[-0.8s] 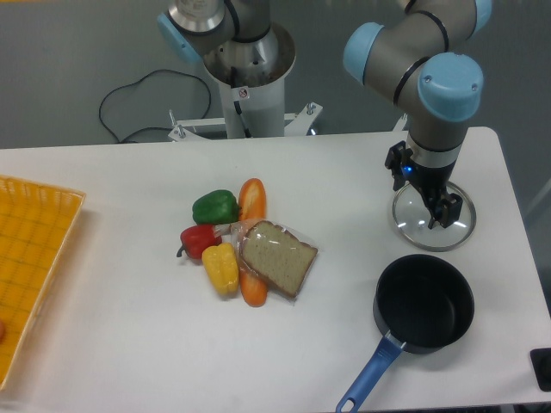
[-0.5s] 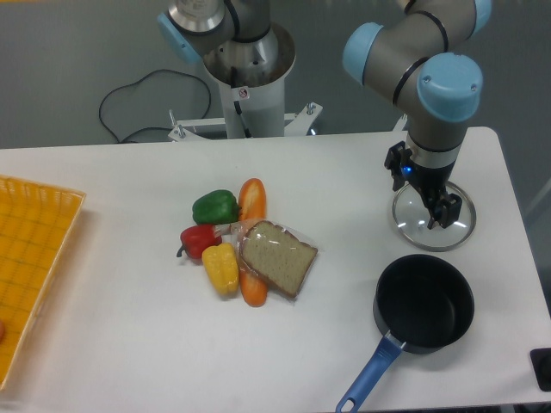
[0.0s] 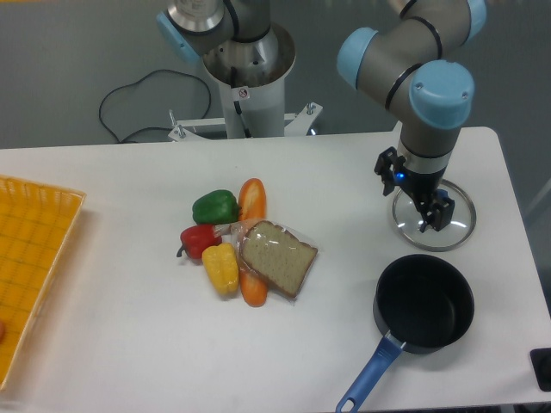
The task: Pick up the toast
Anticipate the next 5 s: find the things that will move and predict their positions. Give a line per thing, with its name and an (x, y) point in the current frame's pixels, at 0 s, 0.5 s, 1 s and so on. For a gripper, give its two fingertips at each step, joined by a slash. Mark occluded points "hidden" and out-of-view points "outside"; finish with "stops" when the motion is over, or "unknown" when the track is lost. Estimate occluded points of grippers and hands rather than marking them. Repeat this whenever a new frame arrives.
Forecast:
gripper: (425, 229)/(390, 195) (388, 227)/(354, 195) (345, 217)/(314, 186) (309, 207)/(278, 180) (280, 214)/(247, 191) (269, 218)/(235, 197) (255, 231)/(221, 210) (247, 236)/(217, 217) (240, 234)/(225, 224) (237, 231)/(235, 229) (238, 233)/(238, 233)

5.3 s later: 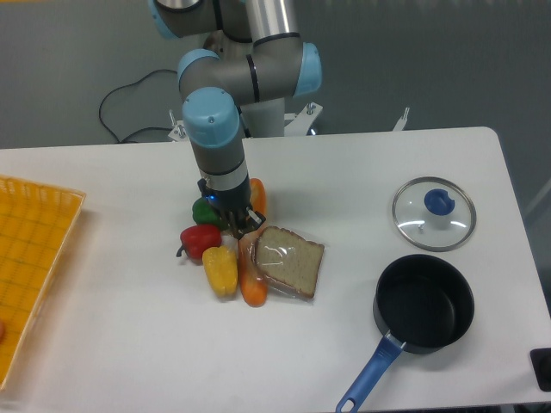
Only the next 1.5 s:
toast slice in clear plastic bag: (288, 262) (300, 256) (312, 250) (321, 246)
gripper: (241, 236)/(241, 236) (254, 231)/(254, 231) (281, 223)/(281, 223) (295, 215)/(295, 215)

